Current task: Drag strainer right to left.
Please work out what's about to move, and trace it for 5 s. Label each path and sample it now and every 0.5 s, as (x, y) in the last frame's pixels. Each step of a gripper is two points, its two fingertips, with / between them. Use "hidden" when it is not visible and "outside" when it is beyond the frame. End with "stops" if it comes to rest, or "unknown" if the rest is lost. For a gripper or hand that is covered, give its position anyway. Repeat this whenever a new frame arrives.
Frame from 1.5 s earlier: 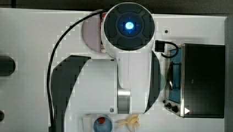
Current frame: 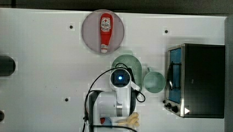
green oval strainer: (127, 77) (126, 77) (124, 77) (117, 78) (106, 78) (90, 76) (75, 78) (66, 76) (61, 75) (56, 74) (51, 73)
gripper: (122, 95)/(118, 81) (121, 84)/(119, 70) (114, 86)/(112, 72) (106, 87)/(104, 72) (97, 85)/(96, 71) (79, 87)/(79, 72) (65, 87)/(65, 73) (56, 83)/(57, 68) (49, 81)/(51, 67) (43, 82)/(44, 67) (47, 85)/(46, 69)

